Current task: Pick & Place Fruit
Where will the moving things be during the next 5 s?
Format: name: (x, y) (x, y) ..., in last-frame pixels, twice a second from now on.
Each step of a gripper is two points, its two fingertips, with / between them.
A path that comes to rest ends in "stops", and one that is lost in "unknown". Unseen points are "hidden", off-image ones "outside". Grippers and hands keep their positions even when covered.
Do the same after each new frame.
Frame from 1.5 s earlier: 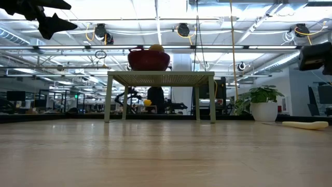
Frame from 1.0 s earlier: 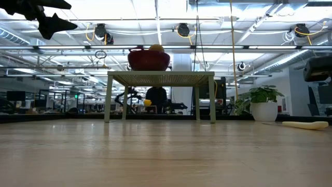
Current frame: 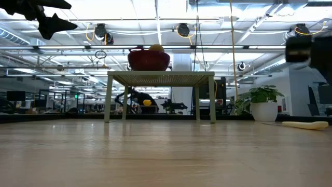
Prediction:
yellow mango: hidden hidden hidden (159, 16) (156, 25) (153, 26) hidden hidden hidden hidden hidden
robot's left gripper: (78, 27)/(71, 7) (78, 26)/(72, 6) (79, 15)/outside (76, 4)/outside (77, 4)/outside (77, 3)/outside (77, 1)/outside outside outside outside outside
robot's right gripper: outside (243, 41)/(227, 39) outside/(173, 2) (157, 15)/(159, 13) (155, 28)/(156, 23) (153, 29)/(153, 23) (156, 32)/(158, 28) (152, 10)/(154, 11) outside outside outside

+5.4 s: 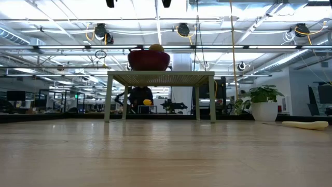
yellow mango: hidden hidden hidden hidden hidden hidden hidden hidden (139, 3) (141, 14) (143, 27)
robot's left gripper: outside outside outside outside outside outside outside outside (145, 1)/outside (142, 18)/(146, 10) (144, 35)/(150, 29)

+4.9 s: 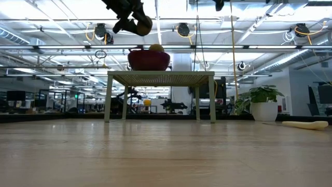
yellow mango: (144, 26) (139, 32) (142, 37) (142, 37) (143, 37) stops
robot's left gripper: (145, 34)/(150, 27) (139, 40)/(145, 33) (142, 45)/(149, 37) (142, 45)/(149, 37) (142, 41)/(149, 33) (143, 46)/(150, 39) (143, 46)/(150, 39) (144, 47)/(151, 41) stops
robot's right gripper: outside outside outside (225, 6)/(225, 6) (235, 8)/(235, 8) stops

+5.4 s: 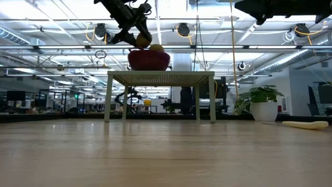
robot's left gripper: (143, 49)/(151, 41) (142, 50)/(152, 40) (141, 47)/(150, 37) (141, 46)/(150, 36) (140, 47)/(149, 37) (129, 25)/(137, 18) outside (123, 4)/outside (118, 9)/outside (104, 13)/outside (90, 23)/(88, 5)
robot's right gripper: (235, 6)/(235, 6) (235, 5)/(235, 5) (235, 5)/(235, 5) (235, 5)/(235, 5) (235, 5)/(235, 5) (235, 5)/(235, 5) (235, 5)/(235, 5) (231, 9)/(231, 9) (228, 13)/(228, 13) (228, 17)/(228, 17) (231, 18)/(231, 18)

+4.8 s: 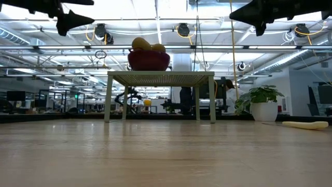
robot's left gripper: (96, 20)/(95, 3) (85, 26)/(81, 9) (84, 32)/(80, 16) (77, 33)/(72, 16) (74, 39)/(67, 22) (74, 44)/(67, 27) (72, 51)/(66, 33) stops
robot's right gripper: (229, 17)/(229, 17) (231, 18)/(231, 18) (228, 24)/(228, 24) (238, 33)/(238, 33) (251, 42)/(251, 42) (282, 64)/(282, 64) (286, 68)/(288, 68) (288, 81)/(299, 81) (293, 101)/(306, 102) (297, 114)/(311, 115) (301, 127)/(315, 129)

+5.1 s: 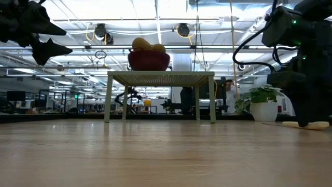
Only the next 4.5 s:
knife with cream handle: (301, 125) (302, 125) (301, 125) (293, 121) (275, 103) (250, 76) (230, 50) (220, 40) (212, 39) (201, 39)
robot's right gripper: (301, 128)/(314, 130) (306, 132)/(314, 132) (307, 132)/(314, 132) (300, 124)/(306, 126) (283, 112)/(289, 114) (249, 78)/(253, 82) (225, 46)/(227, 50) (217, 39)/(219, 43) (210, 37)/(212, 42) (195, 39)/(198, 42)

